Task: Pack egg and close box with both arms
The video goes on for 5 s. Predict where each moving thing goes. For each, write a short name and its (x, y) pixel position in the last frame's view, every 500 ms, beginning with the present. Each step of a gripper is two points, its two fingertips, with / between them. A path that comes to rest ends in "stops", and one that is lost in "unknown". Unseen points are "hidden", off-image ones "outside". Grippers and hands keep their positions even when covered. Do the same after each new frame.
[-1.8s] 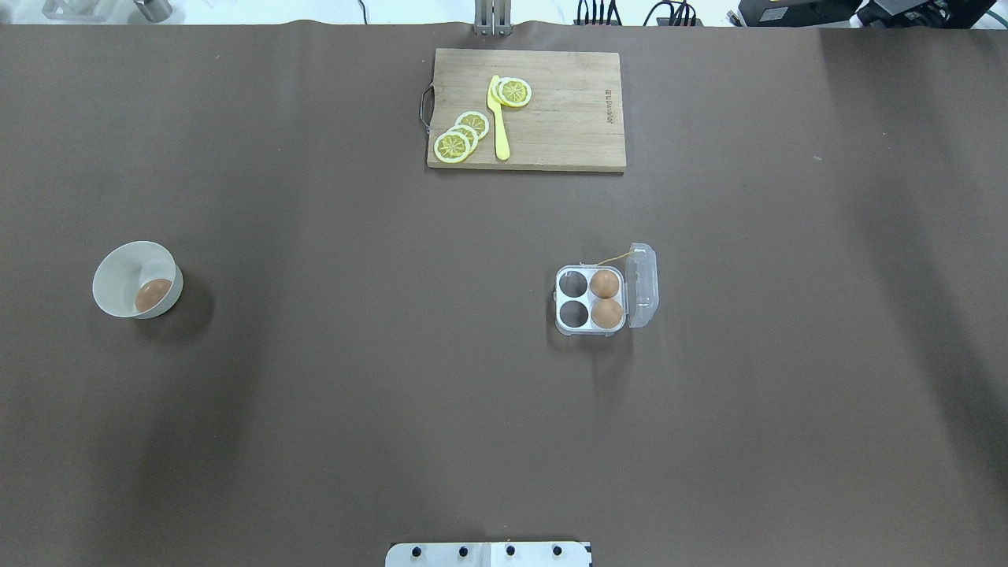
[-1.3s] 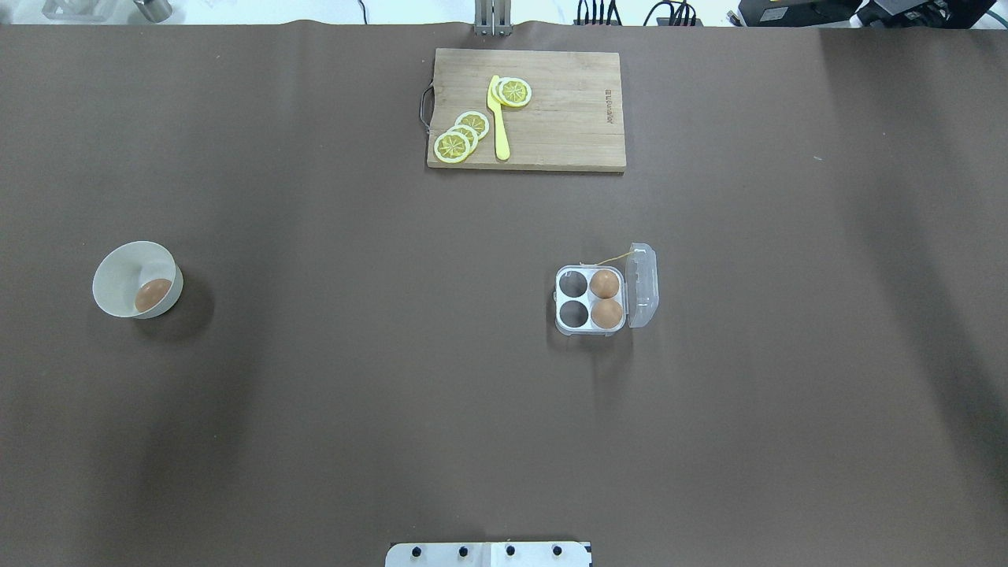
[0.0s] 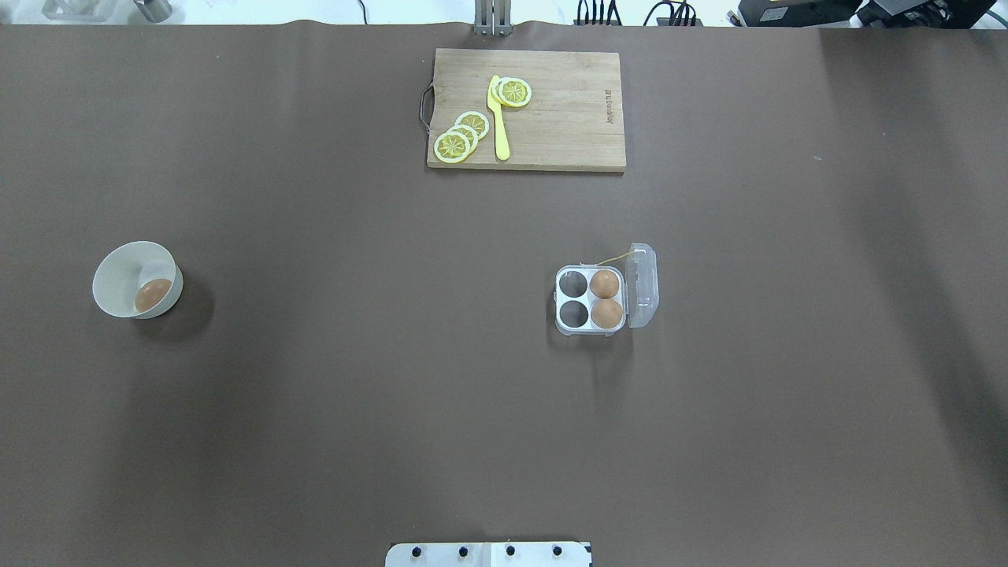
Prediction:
robot's left gripper: outside outside/(21, 198) (49, 239)/(108, 236) (91, 261)/(140, 263) (100, 266)/(144, 268) (117, 274)/(159, 277) (123, 279)/(164, 282) (127, 284)/(167, 288) stops

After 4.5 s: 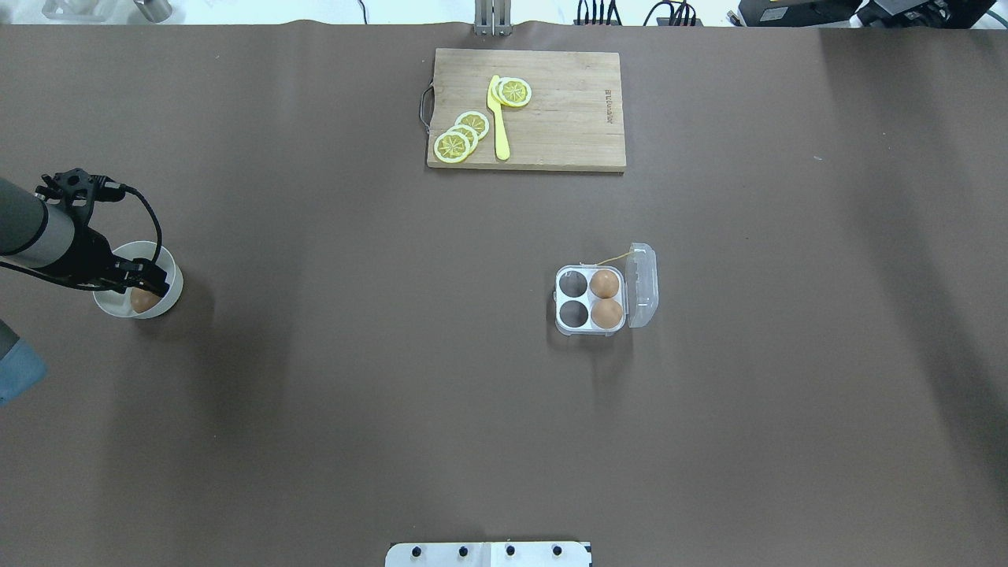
brown egg: (146, 296) (145, 296) (145, 296) (143, 297) (142, 297) (166, 261) (191, 225) (264, 202) (428, 220) (509, 238) (543, 260)
robot's left gripper: (128, 288)/(166, 292) (128, 288)/(166, 292) (127, 291)/(165, 294) (131, 293)/(166, 297) (135, 294)/(162, 297) (89, 300)/(118, 303) (124, 253)/(152, 253) (251, 183)/(278, 177) (431, 226)/(460, 220) (508, 239)/(536, 234) (535, 264)/(562, 260)

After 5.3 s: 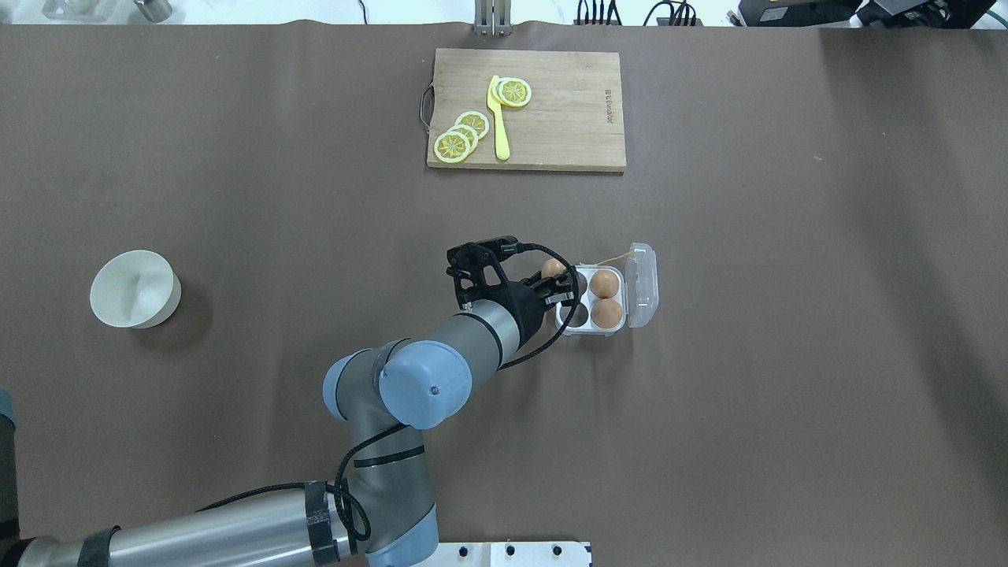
brown egg: (554, 274) (559, 275) (566, 278) (573, 282) stops
robot's left gripper: (546, 275)/(574, 271) (554, 279)/(582, 275) (560, 279)/(588, 275) (545, 282)/(595, 276) (544, 274)/(598, 266) (504, 216)/(559, 204) (403, 182)/(463, 169) (301, 173)/(360, 156) (235, 181)/(294, 162) (205, 184)/(263, 162) (204, 186)/(262, 164)
robot's right gripper: outside outside outside outside outside outside outside (915, 178)/(960, 187) (826, 217)/(840, 220) (755, 260)/(755, 260) (692, 270)/(692, 270)

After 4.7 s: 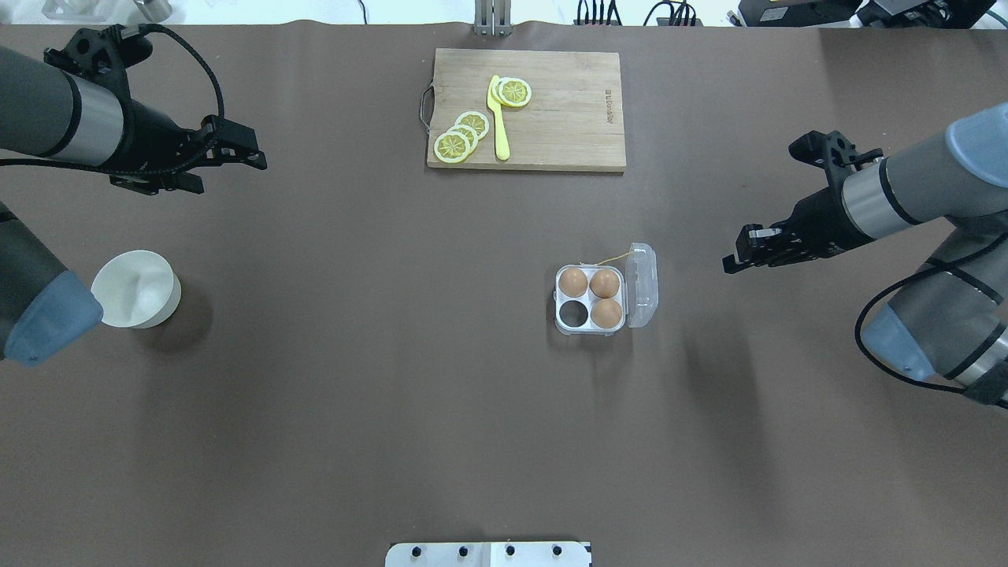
robot's left gripper: (204, 185)/(262, 163) (204, 186)/(262, 164) (204, 187)/(262, 165) (205, 185)/(263, 164) (168, 158)/(226, 135) (18, 138)/(81, 129) outside outside outside outside outside
robot's right gripper: (729, 266)/(729, 266) (675, 274)/(675, 274) (623, 279)/(623, 279) (578, 266)/(578, 266) (623, 205)/(623, 205) (771, 162)/(772, 162) (918, 163)/(968, 167) outside outside outside outside

